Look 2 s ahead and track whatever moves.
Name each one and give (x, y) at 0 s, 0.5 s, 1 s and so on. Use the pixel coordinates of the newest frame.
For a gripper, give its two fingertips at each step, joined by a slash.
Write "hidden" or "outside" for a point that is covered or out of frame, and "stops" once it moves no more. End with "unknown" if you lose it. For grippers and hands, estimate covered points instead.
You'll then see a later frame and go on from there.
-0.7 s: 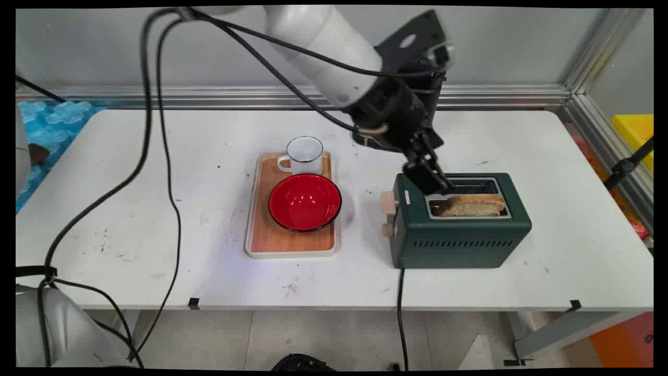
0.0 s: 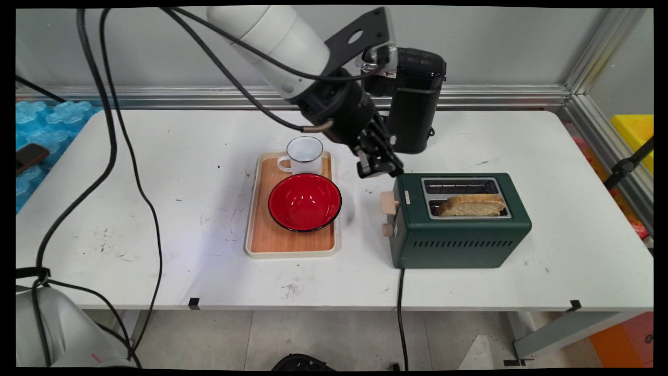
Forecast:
robot gripper: (397, 175)/(402, 170) (381, 183)/(388, 178) (384, 193)/(389, 188) (390, 202)/(396, 197) (390, 208)/(396, 203)

